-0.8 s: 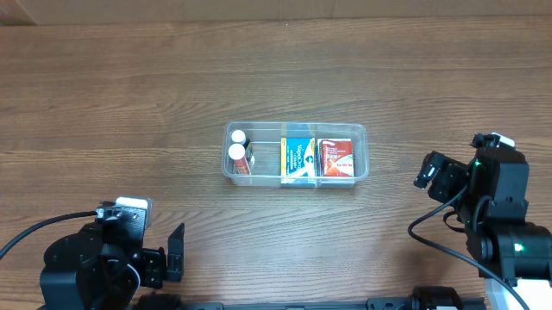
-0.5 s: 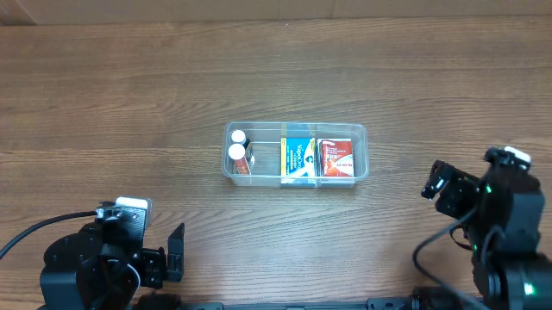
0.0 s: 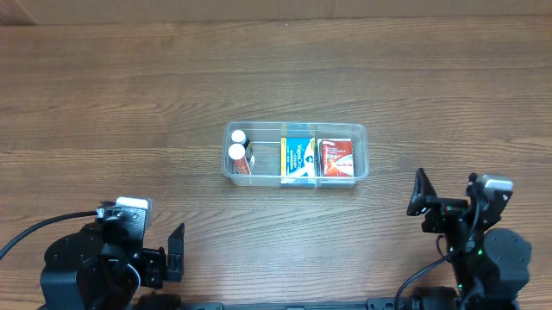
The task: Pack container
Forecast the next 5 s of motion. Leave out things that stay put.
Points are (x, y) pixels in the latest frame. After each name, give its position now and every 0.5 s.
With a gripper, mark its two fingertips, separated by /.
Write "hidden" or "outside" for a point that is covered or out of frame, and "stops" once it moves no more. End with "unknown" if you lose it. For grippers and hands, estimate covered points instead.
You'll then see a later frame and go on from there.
robot's left gripper: (126, 219)/(182, 227) (126, 219)/(182, 227) (126, 219)/(183, 227) (126, 219)/(183, 227) (126, 219)/(182, 227) (131, 209)/(186, 217) (132, 176)/(185, 179) (137, 183)/(186, 183) stops
robot's right gripper: (419, 171)/(468, 174) (400, 168)/(449, 163) (387, 179)/(434, 170) stops

